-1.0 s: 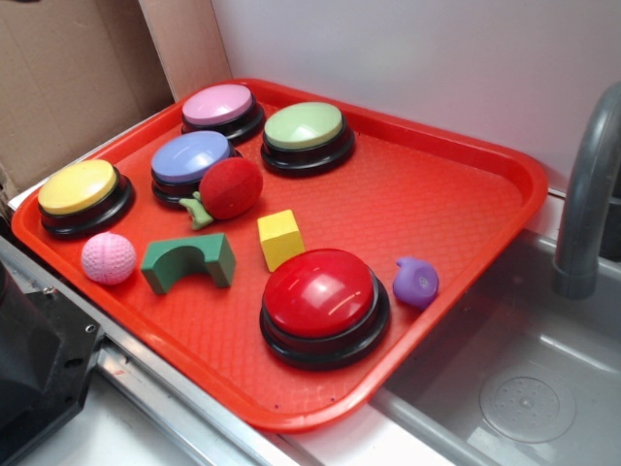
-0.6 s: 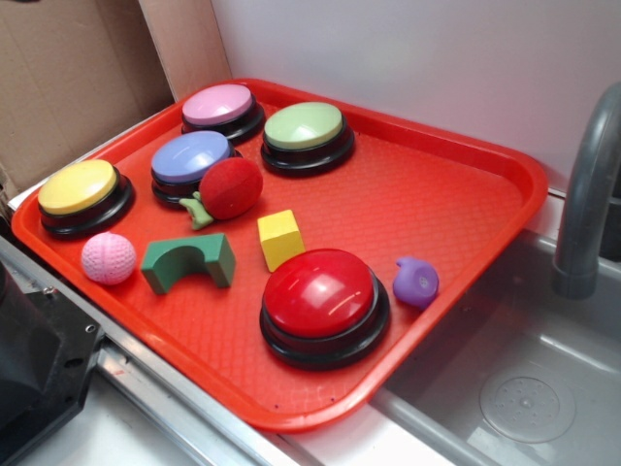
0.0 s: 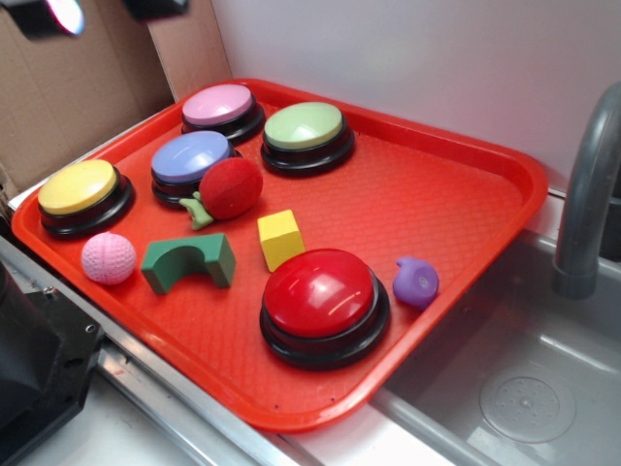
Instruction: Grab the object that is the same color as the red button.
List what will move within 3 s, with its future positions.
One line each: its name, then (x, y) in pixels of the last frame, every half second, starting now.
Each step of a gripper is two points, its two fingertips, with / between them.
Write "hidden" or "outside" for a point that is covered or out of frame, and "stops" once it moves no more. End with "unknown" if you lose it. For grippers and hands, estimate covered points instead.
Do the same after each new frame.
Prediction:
red plush fruit with green stem: (227, 191) (227, 191) (227, 191) (227, 192) (224, 194) (218, 175) (226, 79)
robot's right gripper: (77, 41)/(160, 24) (168, 117)/(246, 102) (193, 168)/(265, 155) (197, 193)/(267, 180) (202, 199)/(257, 189) (202, 184)/(249, 181) (213, 86)/(262, 89)

